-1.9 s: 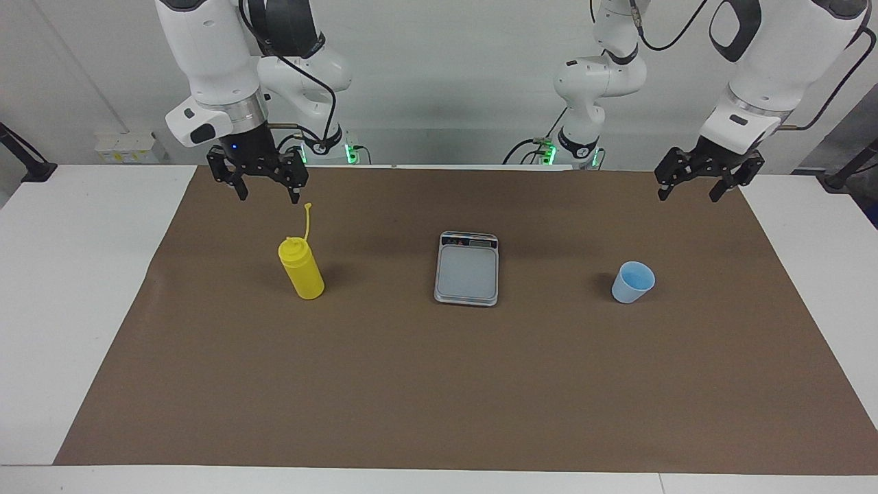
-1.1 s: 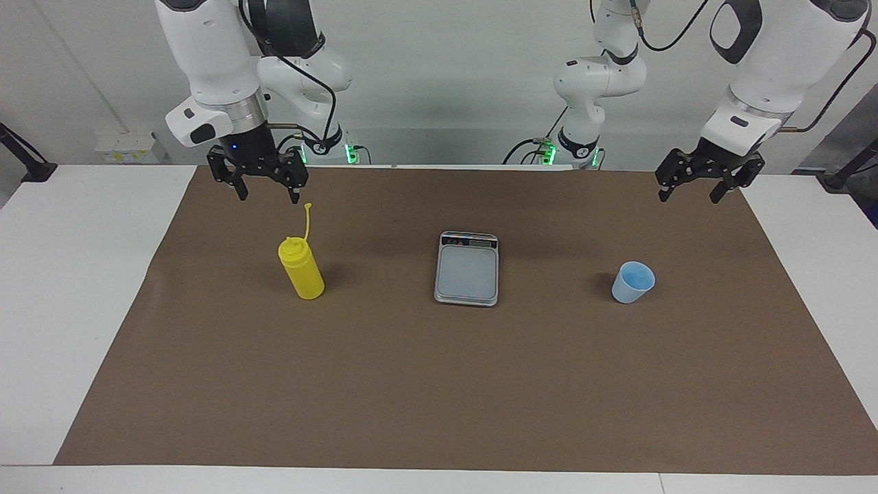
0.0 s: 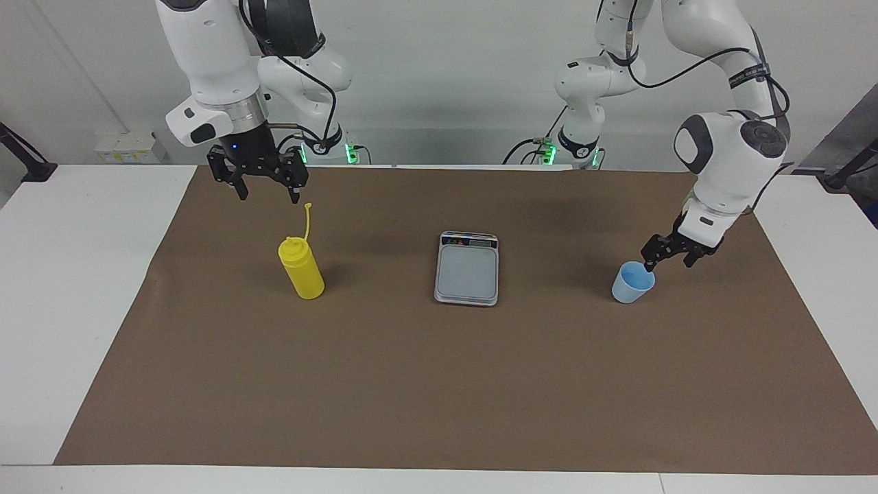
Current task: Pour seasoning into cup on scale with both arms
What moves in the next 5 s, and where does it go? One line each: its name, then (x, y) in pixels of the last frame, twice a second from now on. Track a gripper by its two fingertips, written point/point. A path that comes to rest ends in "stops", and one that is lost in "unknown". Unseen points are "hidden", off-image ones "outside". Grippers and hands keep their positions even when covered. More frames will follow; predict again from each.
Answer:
light blue cup: (632, 281) (632, 281) (632, 281) (641, 279) (624, 268) (536, 255) (480, 252) (468, 256) stops
robot's left gripper: (652, 269)/(689, 263) (640, 278)/(674, 271) (641, 285)/(657, 282) (654, 281)/(656, 281) (639, 270)/(640, 269) (549, 258)/(551, 258) (490, 253)/(492, 253) (481, 261)/(483, 261) (478, 265)/(489, 264) (509, 267)/(548, 261) (585, 255)/(628, 251)

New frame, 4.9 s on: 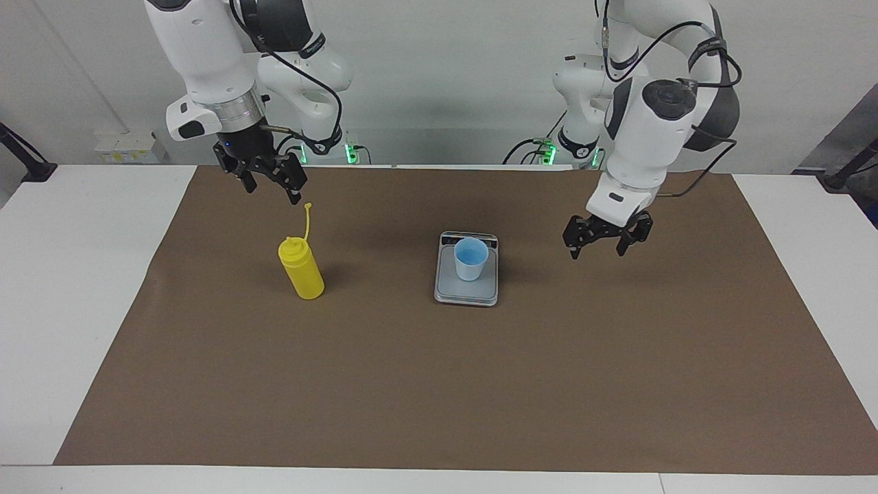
yellow squeeze bottle: (302, 268) (302, 268) (302, 268) (302, 267) (303, 266) (302, 269) (320, 275) (348, 288) (387, 295) (418, 299) (428, 298)
robot's left gripper: (577, 257)/(619, 253) (648, 227)/(695, 228) (668, 217)/(715, 218) (670, 200)/(719, 202) stops
robot's right gripper: (254, 190)/(294, 201) (242, 202)/(278, 217) (246, 251)/(266, 276) (266, 271)/(278, 299) (292, 255)/(308, 282) (299, 259)/(309, 278) (314, 269)/(319, 291) (346, 280)/(353, 299) (381, 288)/(393, 303) (417, 289)/(437, 298) (417, 293)/(442, 299)

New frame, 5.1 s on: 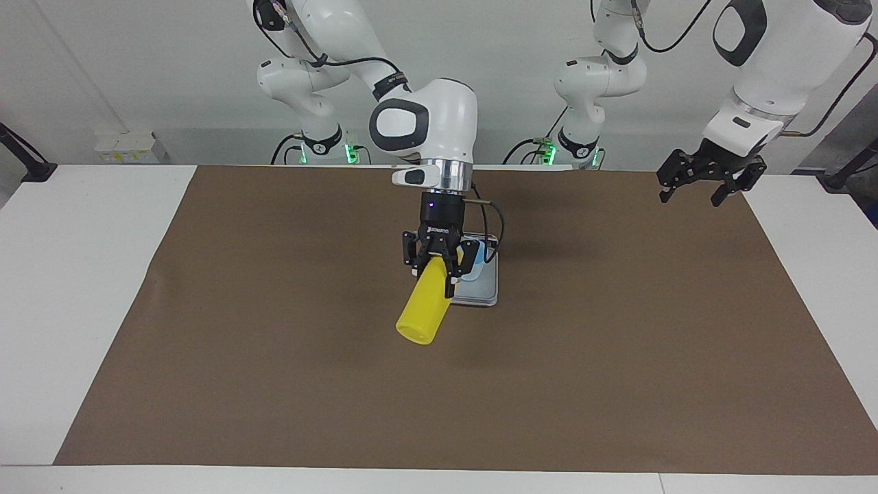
yellow squeeze bottle: (429, 298) (438, 288) (439, 284) (442, 279) (442, 279) (439, 280) (436, 283) (423, 284) (402, 280) (378, 276) (347, 269)
robot's right gripper: (421, 292)/(446, 298) (429, 283)/(455, 289) (431, 280)/(456, 288) (434, 275)/(460, 282) (434, 276)/(460, 282) (434, 277)/(458, 282) (431, 280)/(455, 285) (420, 282)/(444, 286) (402, 274)/(419, 282) (377, 274)/(386, 288) (350, 269)/(360, 286)

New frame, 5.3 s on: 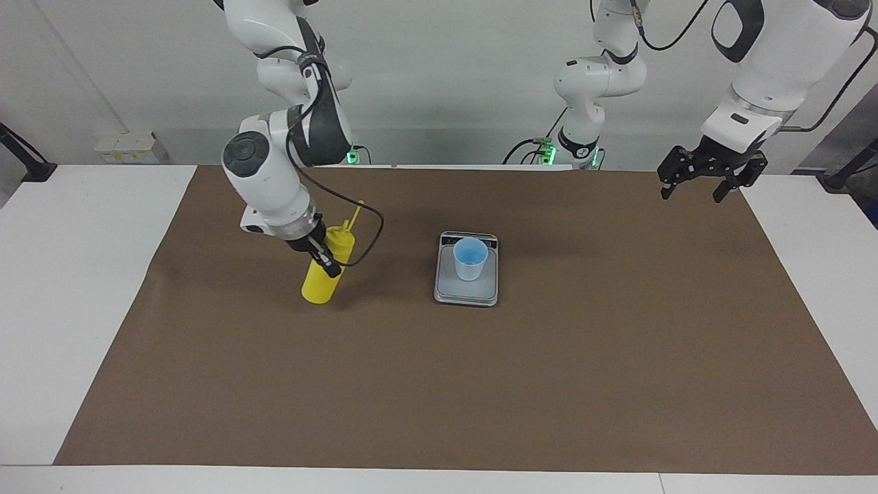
yellow squeeze bottle: (328, 265) (279, 243) (280, 240) (286, 237) (290, 234) (290, 240) (290, 250) stops
robot's right gripper: (320, 257)/(332, 273) (271, 237)/(286, 249) (275, 237)/(291, 248) (279, 235)/(295, 246) (287, 227)/(303, 237) (280, 237)/(296, 249) (280, 239)/(305, 255) (263, 239)/(293, 257) (245, 238)/(282, 254) (247, 224)/(289, 239) (250, 223)/(294, 236)

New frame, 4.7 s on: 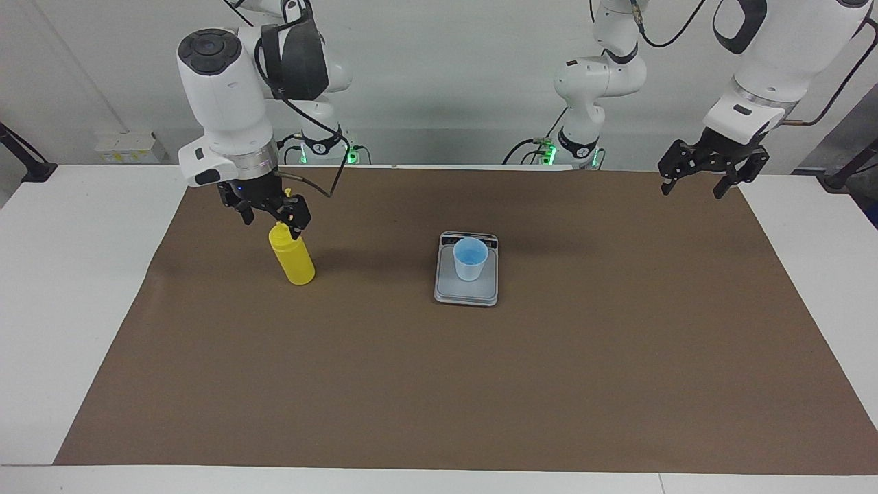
robot's right gripper: (251, 222)/(294, 236) (251, 221)/(295, 235) (252, 218)/(298, 232) (252, 218)/(298, 231) (247, 210)/(294, 223) (239, 205)/(286, 217) (225, 204)/(269, 217) (225, 182)/(270, 194) (238, 183)/(282, 192) stops

